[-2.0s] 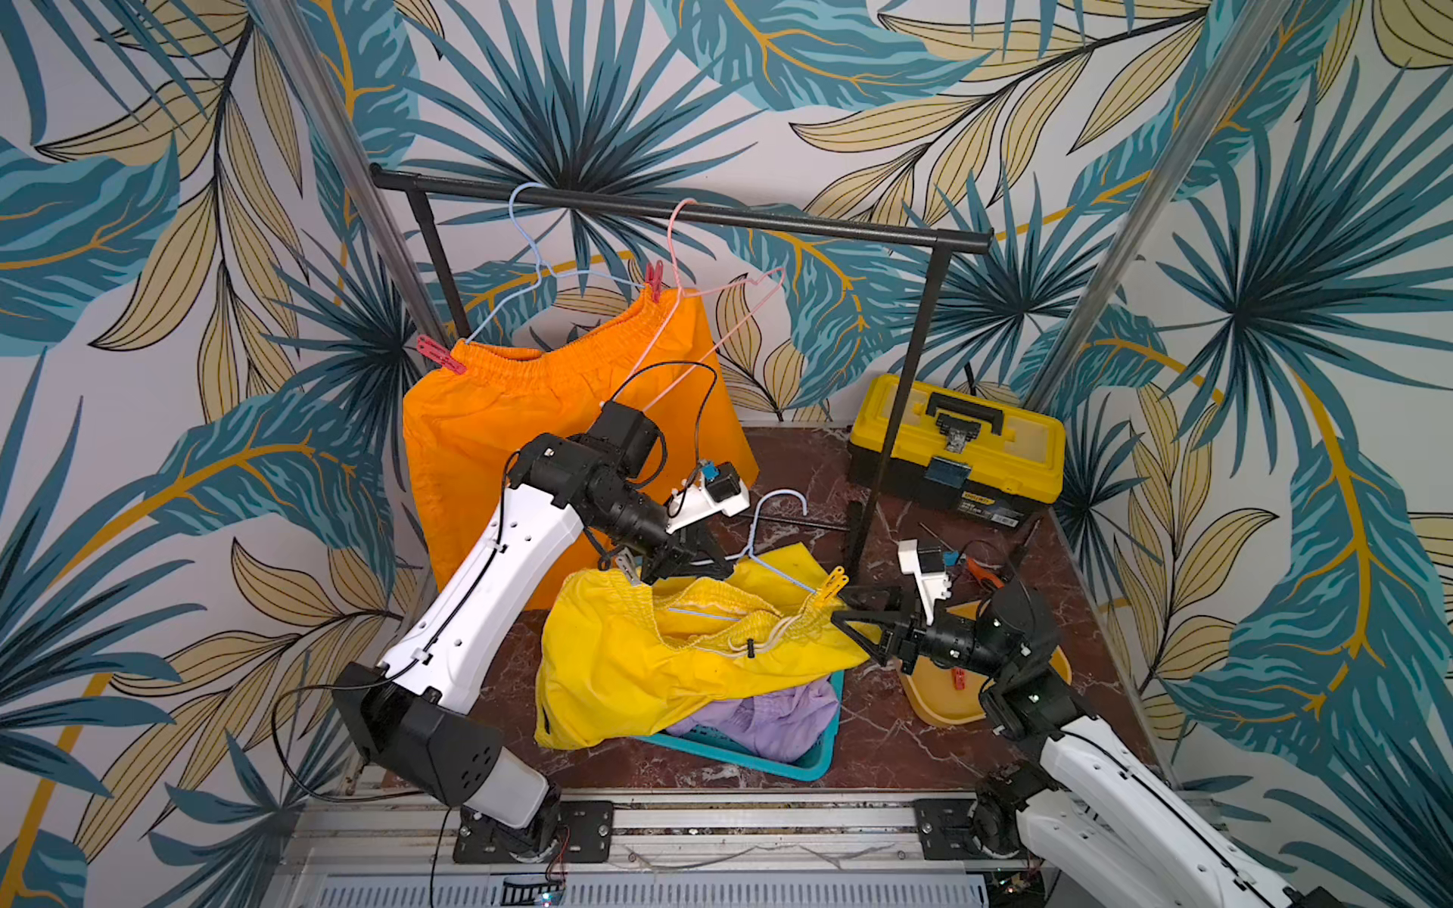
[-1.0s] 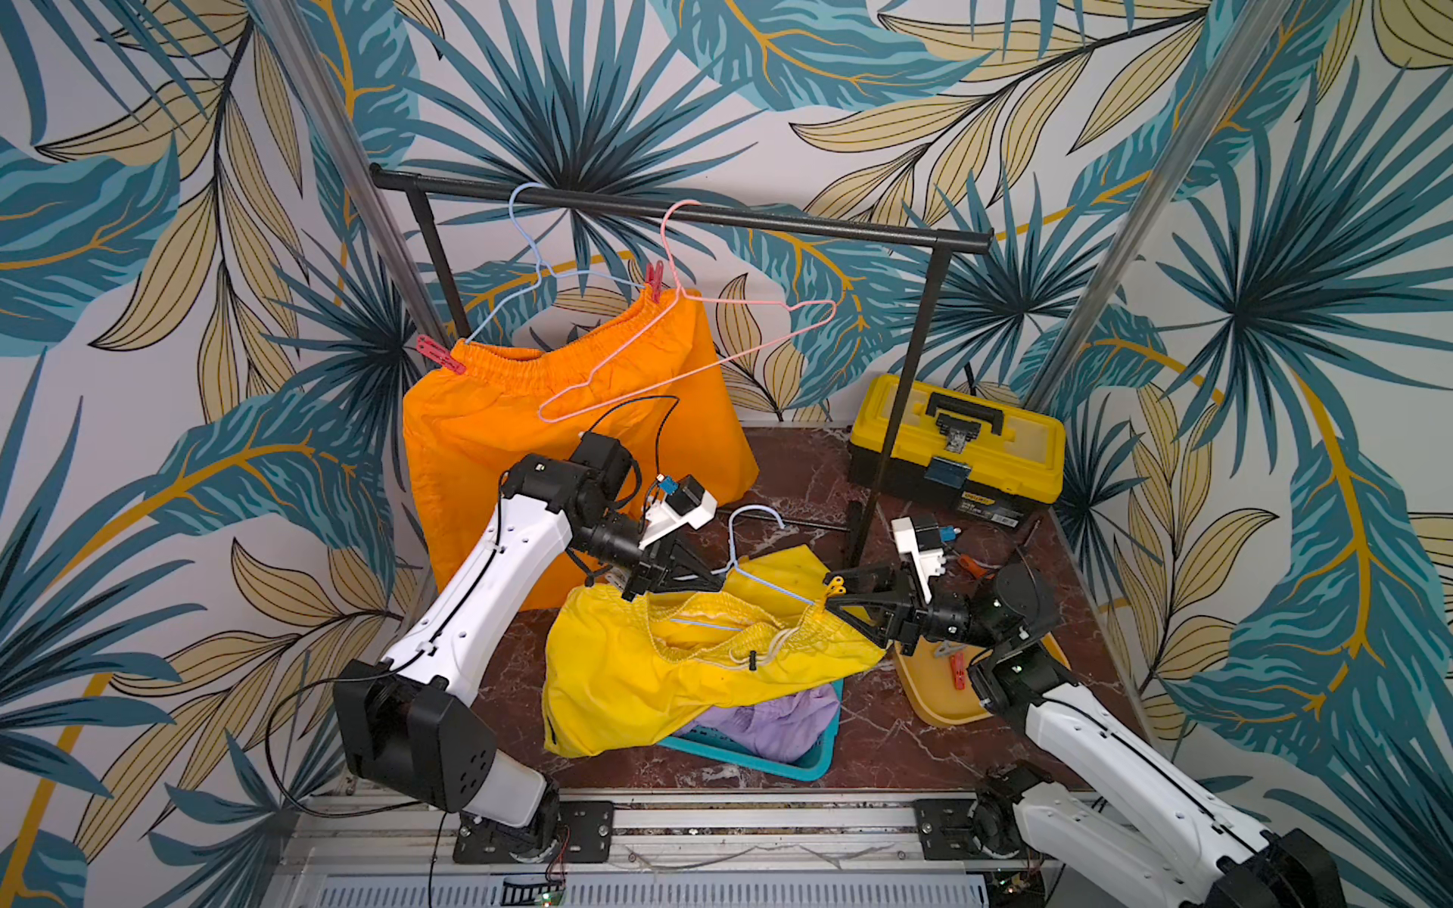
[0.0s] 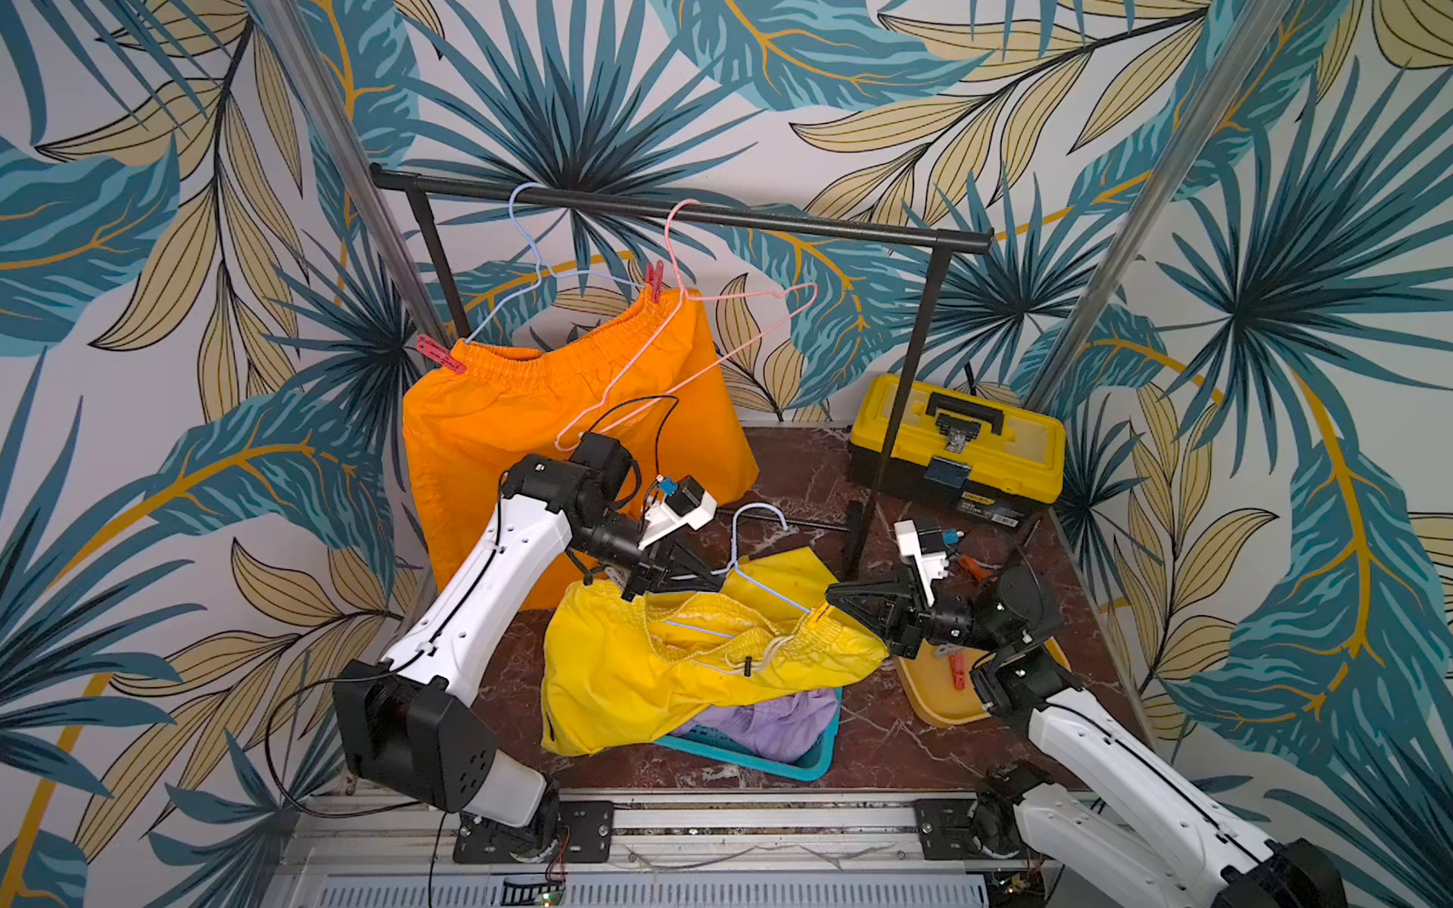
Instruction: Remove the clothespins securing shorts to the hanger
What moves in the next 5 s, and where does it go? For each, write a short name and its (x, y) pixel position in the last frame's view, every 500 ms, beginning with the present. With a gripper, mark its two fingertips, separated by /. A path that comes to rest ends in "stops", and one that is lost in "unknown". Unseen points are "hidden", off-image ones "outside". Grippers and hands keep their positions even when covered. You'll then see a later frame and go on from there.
yellow clothespin: (833, 590) (839, 594) (844, 593) (862, 582) (885, 574) hidden hidden (924, 672) stops
robot's right gripper: (829, 592)/(829, 592) (835, 592)/(835, 591) (855, 587)/(856, 585) (876, 570)/(877, 568) (936, 564)/(938, 563) (970, 606)/(973, 607) (961, 626)/(976, 631) (951, 628)/(989, 641) (919, 575)/(954, 575) (798, 584)/(813, 556) (748, 582)/(758, 551)

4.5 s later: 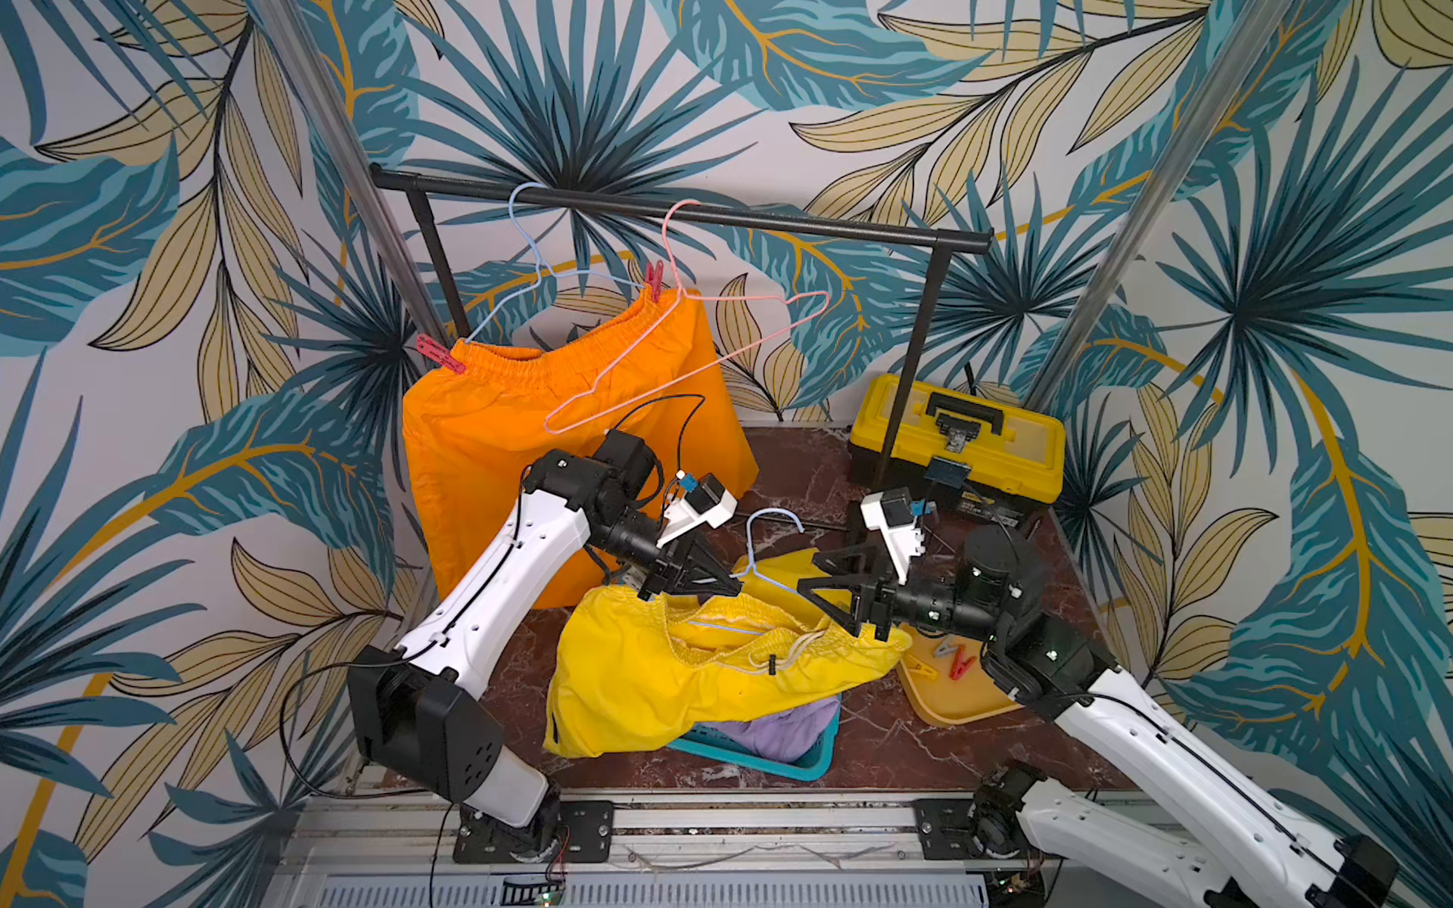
light blue wire hanger: (749, 586) (751, 588) (753, 590) (758, 598) (772, 599) (780, 598) (781, 600) (783, 601) (785, 600) (782, 599) (770, 599)
gray clothespin: (645, 581) (645, 577) (645, 573) hidden (692, 561) (691, 570) (687, 587) (684, 603) (683, 608) (682, 608) (677, 590)
robot's left gripper: (740, 588)/(740, 590) (746, 588)/(745, 590) (746, 587)/(745, 589) (743, 544)/(743, 595) (656, 490)/(705, 537) (637, 525)/(678, 571) (665, 562)/(685, 594) (668, 578)/(681, 603) (674, 591)/(675, 593) (673, 592)/(674, 595) (667, 577)/(669, 580)
robot's right gripper: (799, 584)/(813, 556) (748, 582)/(759, 551) (742, 553)/(743, 552) (758, 566)/(759, 564) (764, 573)/(765, 571) (770, 562)/(770, 560) (773, 576)/(773, 574) (779, 573)/(778, 571) (781, 571)/(780, 569) (781, 571)/(780, 569) (766, 571)/(766, 570)

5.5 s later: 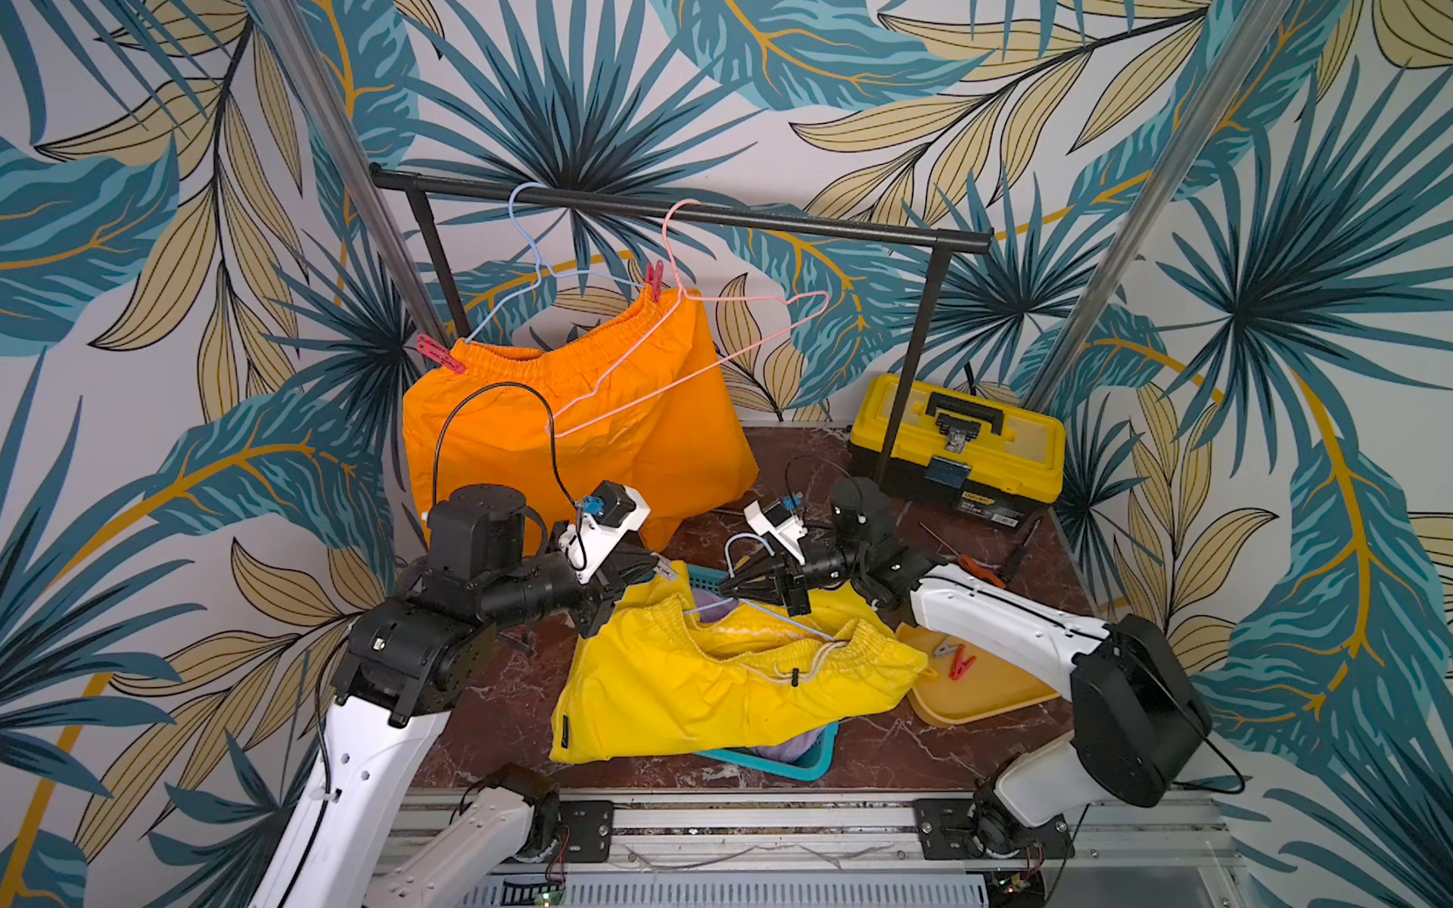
gray clothespin: (665, 567) (663, 574) (663, 574) (677, 580) (817, 609) (945, 621) (977, 653) (968, 688) (963, 701) stops
robot's left gripper: (653, 557)/(655, 560) (648, 563)/(650, 566) (649, 562)/(651, 565) (661, 565)/(663, 567) (810, 601)/(811, 604) (948, 592)/(950, 594) (983, 635)/(987, 644) (966, 616)/(995, 669) (923, 533)/(963, 609) (650, 521)/(716, 558) (596, 562)/(658, 569)
robot's right gripper: (721, 589)/(720, 587) (698, 588)/(702, 576) (717, 603)/(743, 563) (793, 588)/(839, 552) (924, 565)/(993, 554) (1046, 584)/(1117, 595) (1039, 587)/(1110, 597) (1036, 587)/(1108, 597) (1000, 574)/(1071, 573) (810, 571)/(864, 548) (725, 584)/(768, 551)

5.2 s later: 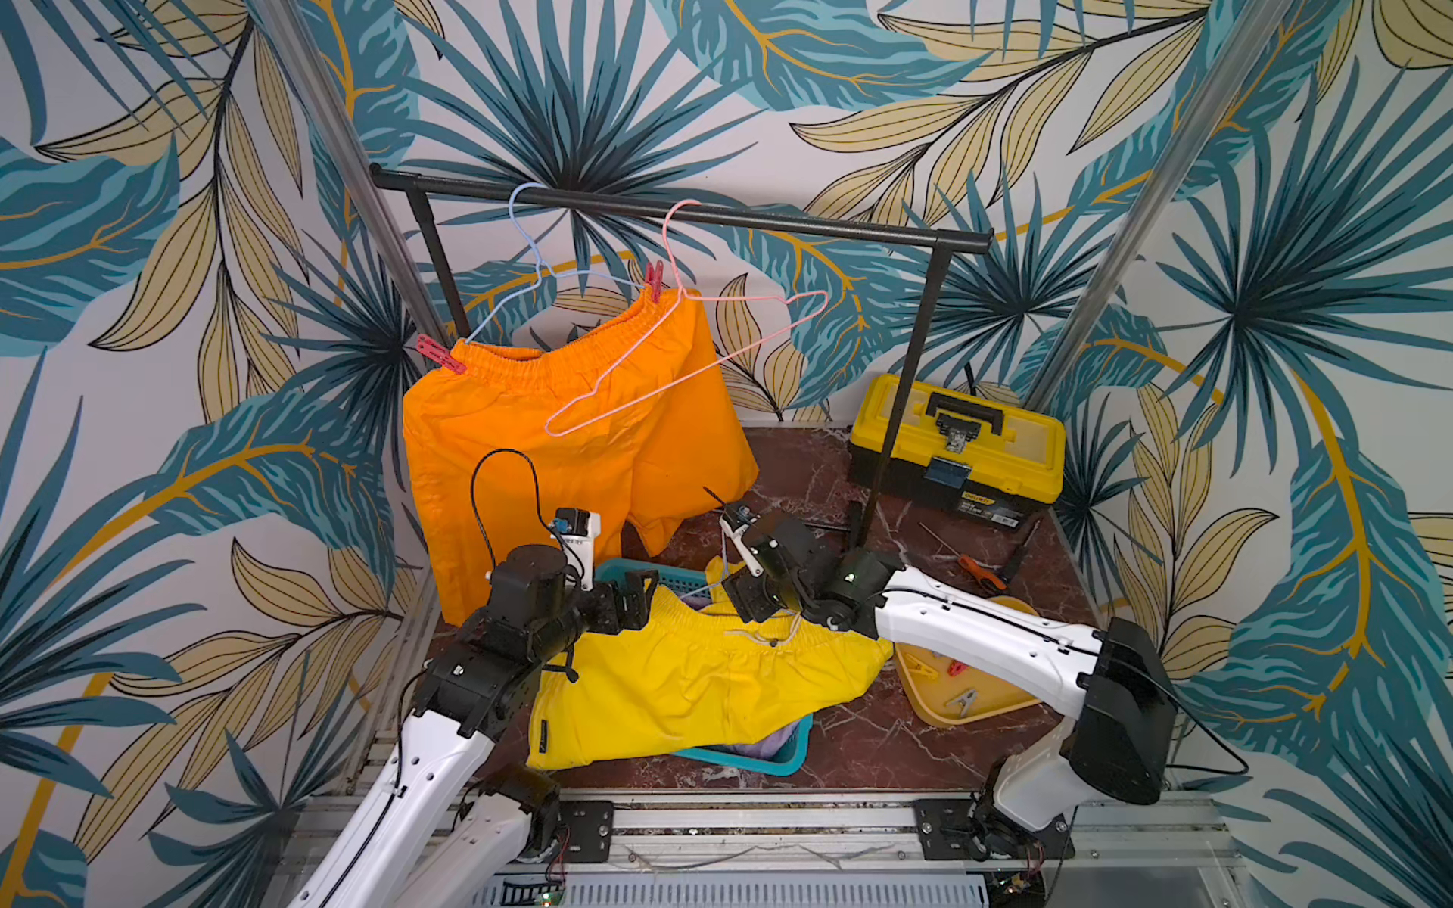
yellow shorts: (699, 667) (699, 665) (699, 658) (704, 639) (712, 637) (715, 640) (715, 645) (712, 646) (706, 643) (701, 642) (695, 629)
light blue wire hanger: (726, 592) (728, 592) (735, 589) (771, 581) (802, 605) (812, 619) (810, 626) (805, 621) (793, 606) (775, 585) (787, 576)
robot's left gripper: (595, 571)/(655, 575) (600, 580)/(658, 583) (608, 584)/(664, 586) (594, 578)/(652, 579) (569, 565)/(634, 564) (623, 543)/(678, 562) (616, 557)/(673, 573) (675, 563)/(676, 563) (671, 568)/(673, 568) (662, 574)/(663, 575) (635, 571)/(636, 572)
robot's right gripper: (726, 587)/(761, 558) (724, 589)/(746, 568) (732, 567)/(734, 565) (785, 555)/(786, 554) (816, 589)/(817, 588) (822, 610)/(823, 608) (820, 615)/(821, 613) (821, 615)/(822, 614) (797, 603)/(798, 601) (778, 572)/(779, 571) (796, 559)/(797, 558)

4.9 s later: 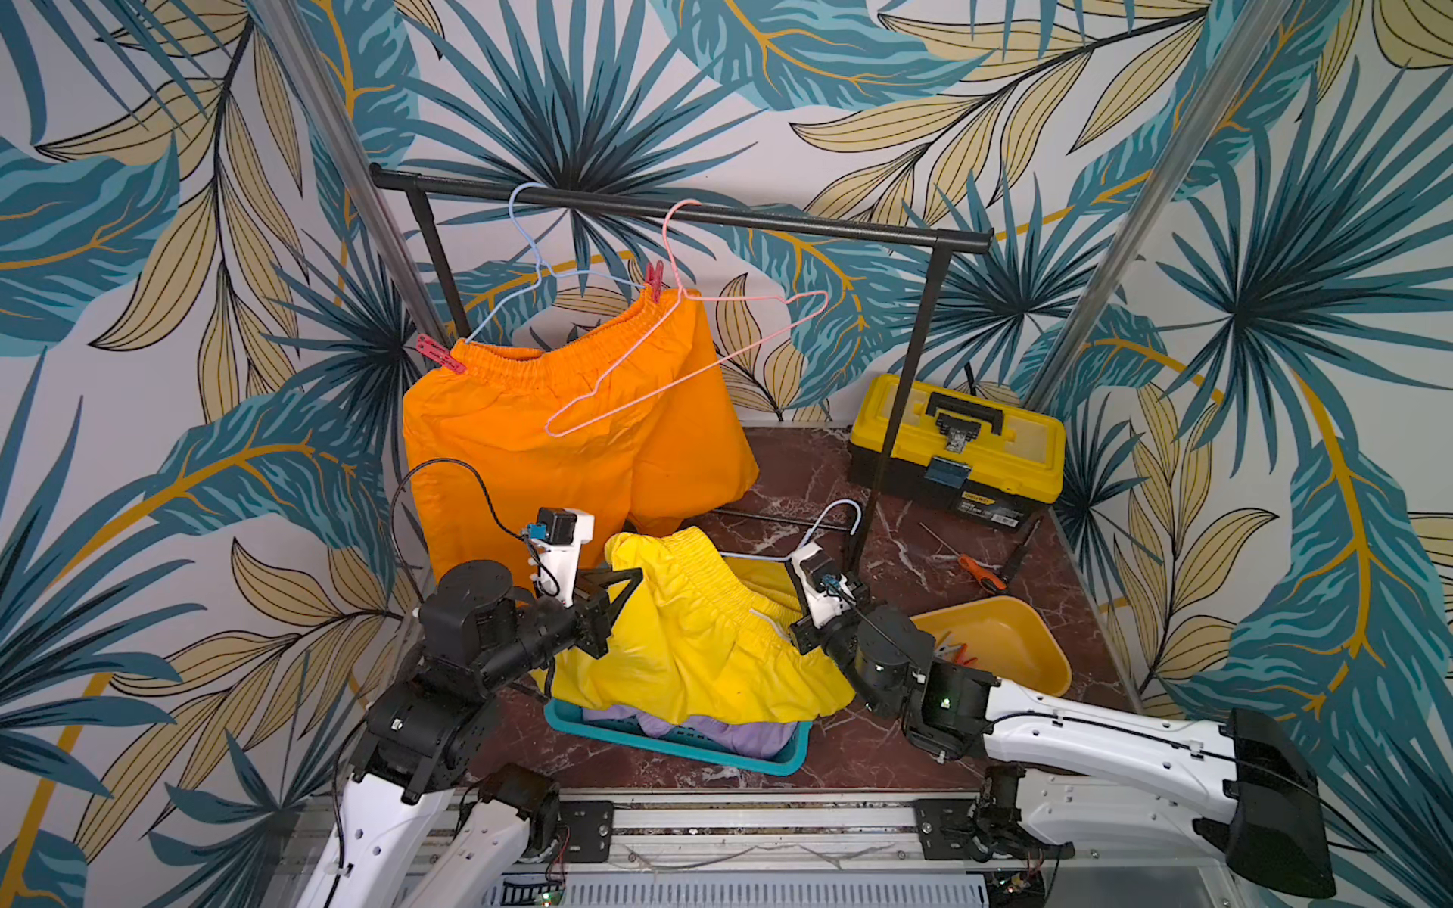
light blue wire hanger: (779, 577) (810, 574) (835, 570) (813, 536) (814, 509) (840, 508) (833, 575) (824, 633) (800, 652) (782, 653) (770, 650)
robot's left gripper: (640, 572)/(642, 573) (590, 550)/(593, 550) (596, 548)/(598, 548) (604, 591)/(606, 591) (604, 617)/(610, 616) (590, 611)/(651, 610) (598, 512)/(664, 528) (659, 530)/(706, 581) (731, 595)/(750, 653) (744, 616)/(749, 639) (753, 624)/(757, 646)
robot's right gripper: (787, 561)/(789, 560) (833, 565)/(835, 564) (882, 573)/(884, 572) (838, 532)/(839, 531) (847, 521)/(849, 520) (879, 524)/(880, 524) (889, 553)/(890, 552) (829, 625)/(830, 624) (794, 631)/(795, 630) (782, 630)/(782, 628) (784, 626)/(784, 624)

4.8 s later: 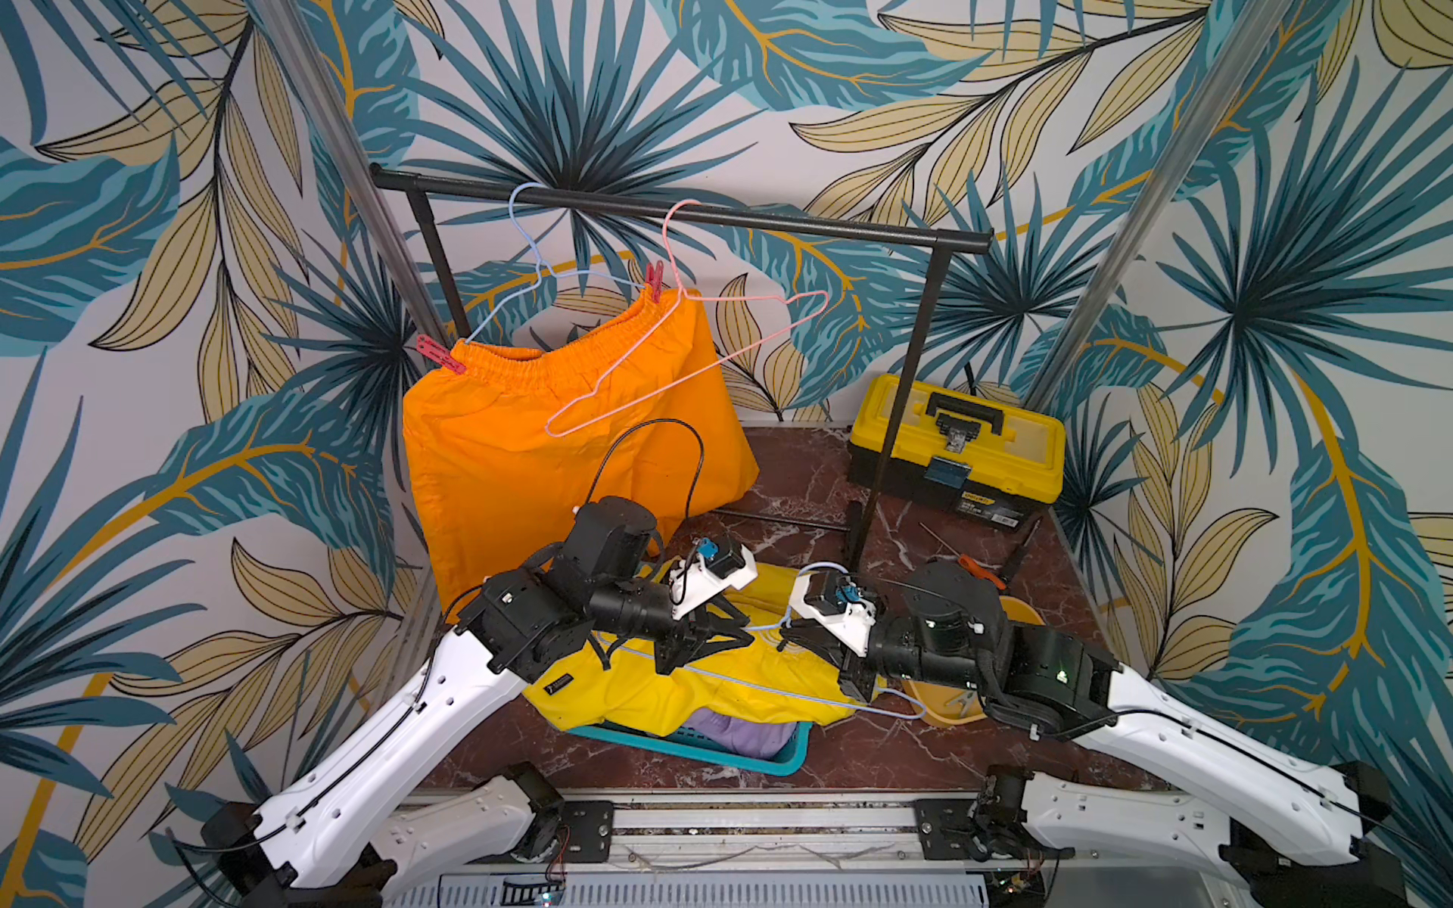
light blue wire hanger: (772, 654) (767, 645) (758, 611) (732, 527) (720, 444) (763, 389) (797, 362) (823, 351) (818, 357) (804, 353) (816, 357)
robot's left gripper: (748, 625)/(752, 641) (760, 634)/(760, 637) (752, 606)/(753, 609) (706, 530)/(708, 533) (705, 448)/(708, 450) (762, 380)/(764, 382) (804, 328)/(806, 330) (799, 347)/(827, 365) (699, 341)/(774, 391) (470, 304)/(587, 347) (455, 274)/(541, 295)
robot's right gripper: (782, 630)/(782, 629) (789, 622)/(789, 620) (794, 639)/(829, 566) (898, 597)/(962, 549) (908, 581)/(980, 548) (900, 581)/(972, 549) (891, 583)/(961, 550) (887, 585)/(957, 552) (882, 587)/(951, 553) (868, 593)/(933, 555) (865, 596)/(930, 555)

